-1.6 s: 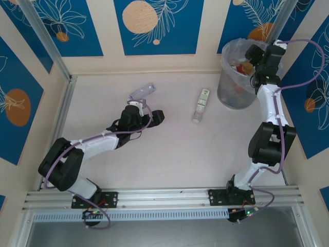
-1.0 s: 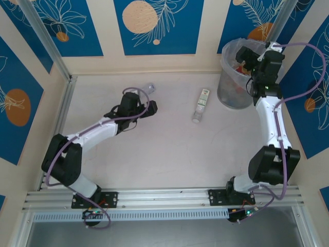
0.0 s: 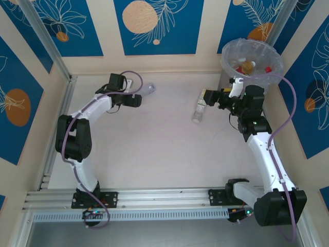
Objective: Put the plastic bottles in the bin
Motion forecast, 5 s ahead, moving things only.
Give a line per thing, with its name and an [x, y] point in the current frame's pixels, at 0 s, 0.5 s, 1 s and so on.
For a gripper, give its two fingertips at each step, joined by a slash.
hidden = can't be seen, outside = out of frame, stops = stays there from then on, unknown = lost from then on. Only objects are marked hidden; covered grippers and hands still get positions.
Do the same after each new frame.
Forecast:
clear plastic bottle with blue cap: [142, 92] [142, 92] [142, 92] [142, 92] [142, 93] [141, 95] [145, 100] [155, 109] [164, 118] [173, 119] [180, 120]
robot's left gripper: [122, 98]/[138, 101] [124, 93]/[138, 99] [130, 94]/[142, 100] [133, 97]/[142, 103] [134, 98]/[141, 102] [134, 101]/[141, 105] [136, 105]/[143, 108] [146, 117]/[153, 120] [155, 126]/[162, 130] [167, 128]/[173, 132] [172, 129]/[177, 132]
robot's right gripper: [206, 90]/[222, 90] [207, 95]/[223, 95] [209, 96]/[225, 97] [210, 96]/[227, 97] [211, 98]/[228, 100] [212, 102]/[230, 104] [211, 103]/[229, 105] [203, 107]/[217, 113] [191, 112]/[201, 122] [184, 109]/[192, 119] [180, 109]/[188, 117]

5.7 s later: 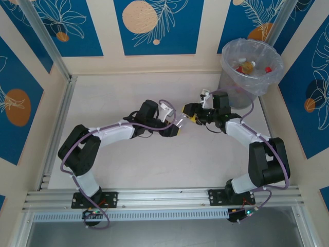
clear plastic bottle with blue cap: [181, 120] [203, 98] [235, 77] [258, 65] [249, 65] [247, 65] stops
robot's left gripper: [175, 128]/[180, 131] [172, 124]/[182, 131] [168, 118]/[179, 125] [168, 120]/[180, 126] [168, 121]/[180, 126] [164, 120]/[177, 124] [153, 121]/[168, 122] [148, 121]/[165, 121] stops
robot's right gripper: [181, 111]/[187, 115] [192, 100]/[197, 105] [246, 64]/[254, 69] [274, 60]/[280, 69] [264, 54]/[273, 68] [234, 66]/[249, 76] [201, 92]/[217, 97] [197, 91]/[213, 95] [195, 100]/[209, 103] [196, 103]/[207, 105] [198, 96]/[208, 98]

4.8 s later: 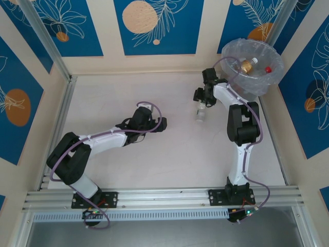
clear bottle with white and green label: [203, 102] [206, 93] [215, 77] [241, 64] [254, 58] [259, 57] [254, 50] [252, 56] [251, 61] [250, 62] [248, 64]
robot's left gripper: [147, 121]/[163, 121] [146, 122]/[163, 121] [146, 122]/[162, 120] [146, 122]/[162, 120] [146, 122]/[162, 120] [146, 123]/[162, 121] [146, 124]/[162, 121] [146, 124]/[162, 121] [146, 124]/[162, 121] [144, 121]/[160, 119] [139, 119]/[155, 116]
robot's right gripper: [198, 99]/[208, 101] [200, 89]/[210, 91] [207, 71]/[217, 73] [234, 55]/[242, 61] [255, 49]/[260, 58] [263, 49]/[262, 60] [261, 39]/[256, 53] [264, 39]/[262, 57] [262, 39]/[271, 56] [255, 44]/[272, 56] [246, 30]/[260, 42]

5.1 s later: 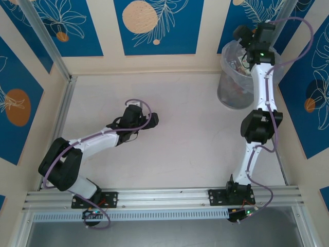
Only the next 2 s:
robot's left gripper: [139, 120]/[154, 117] [133, 120]/[149, 116] [87, 122]/[105, 114] [88, 127]/[106, 124] [95, 121]/[113, 120]
robot's right gripper: [240, 31]/[254, 43] [240, 34]/[258, 45] [226, 79]/[244, 82] [207, 117]/[222, 116] [205, 119]/[221, 118]

